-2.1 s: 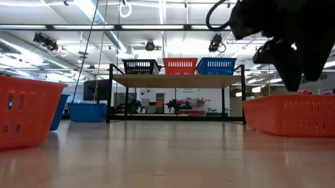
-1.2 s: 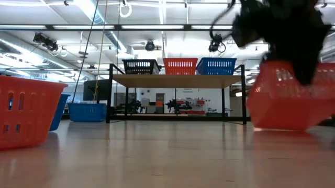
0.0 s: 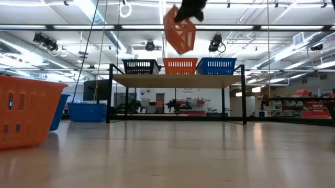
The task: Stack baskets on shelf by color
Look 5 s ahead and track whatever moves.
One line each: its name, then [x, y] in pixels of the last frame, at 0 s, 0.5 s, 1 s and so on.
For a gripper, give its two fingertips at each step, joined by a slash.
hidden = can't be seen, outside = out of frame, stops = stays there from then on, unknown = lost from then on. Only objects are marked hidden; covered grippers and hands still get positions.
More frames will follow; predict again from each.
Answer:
orange plastic basket: [180, 30] [181, 44] [182, 50] [182, 55] [183, 56] [183, 65] stops
robot's right gripper: [175, 20]/[175, 20] [177, 38]/[177, 38] [182, 42]/[183, 43] [181, 41]/[183, 43] [184, 44]/[185, 45] [184, 47]/[184, 47] [195, 20]/[195, 23] outside/[229, 2] outside outside outside

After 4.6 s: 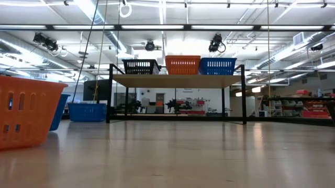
black plastic basket: hidden hidden hidden hidden hidden hidden hidden [297, 118] [260, 117] [224, 116] [217, 115]
robot's right gripper: outside outside outside outside outside outside outside [221, 101]/[219, 105] [203, 73]/[204, 80] [310, 48]/[303, 58] outside

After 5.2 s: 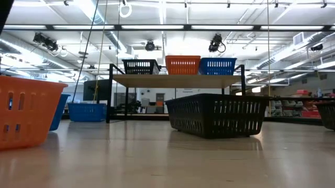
black plastic basket: [217, 115] [217, 115] [217, 115] [209, 112] [190, 82] [161, 14] [138, 9] [143, 22] [144, 33] [144, 44] [144, 49]
robot's left gripper: outside [233, 57]/[247, 41] [228, 81]/[254, 63] [205, 122]/[219, 121] [195, 75]/[195, 75] outside [133, 0]/outside [134, 22]/[134, 22] [135, 34]/[134, 34] [139, 46]/[138, 45] [135, 48]/[135, 48]
robot's right gripper: outside outside outside outside outside outside outside outside outside/[316, 8] outside/[309, 12] outside/[312, 12]

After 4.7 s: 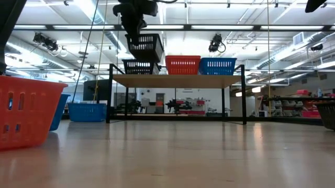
black plastic basket: [144, 48] [143, 50] [142, 52] [142, 57] [140, 61] [140, 65] stops
robot's left gripper: [138, 46]/[138, 46] [135, 48]/[135, 48] [136, 48]/[135, 47] [138, 48]/[137, 47] [140, 48]/[139, 46] [143, 53]/[142, 52] [149, 17]/[149, 15] outside outside outside outside
robot's right gripper: outside/[312, 12] outside/[312, 12] outside/[312, 12] outside/[311, 11] outside/[311, 10] outside/[310, 9] outside/[305, 9] outside outside outside outside

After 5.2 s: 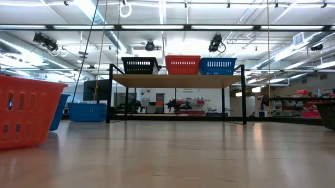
blue plastic basket: [30, 112] [30, 112] [30, 112] [31, 112] [32, 112] [48, 64] [135, 3] [169, 0] [163, 0] [169, 1] [177, 0]
robot's left gripper: outside outside outside outside outside outside outside outside outside [131, 1]/[130, 1] outside
robot's right gripper: outside outside outside outside outside outside outside outside outside outside outside/[209, 11]

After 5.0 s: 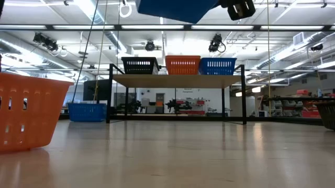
blue plastic basket: [177, 0] [182, 0] [192, 0] [199, 0] [202, 11] [212, 19] [220, 29] [218, 47] [220, 52] [220, 57] [219, 62]
robot's right gripper: outside/[209, 11] [206, 7]/[206, 8] [207, 11]/[207, 11] [213, 17]/[213, 18] [211, 30]/[211, 30] [217, 27]/[217, 27] [220, 36]/[220, 36] [215, 50]/[215, 50] [214, 53]/[214, 53] [214, 59]/[214, 59] [212, 61]/[212, 61]

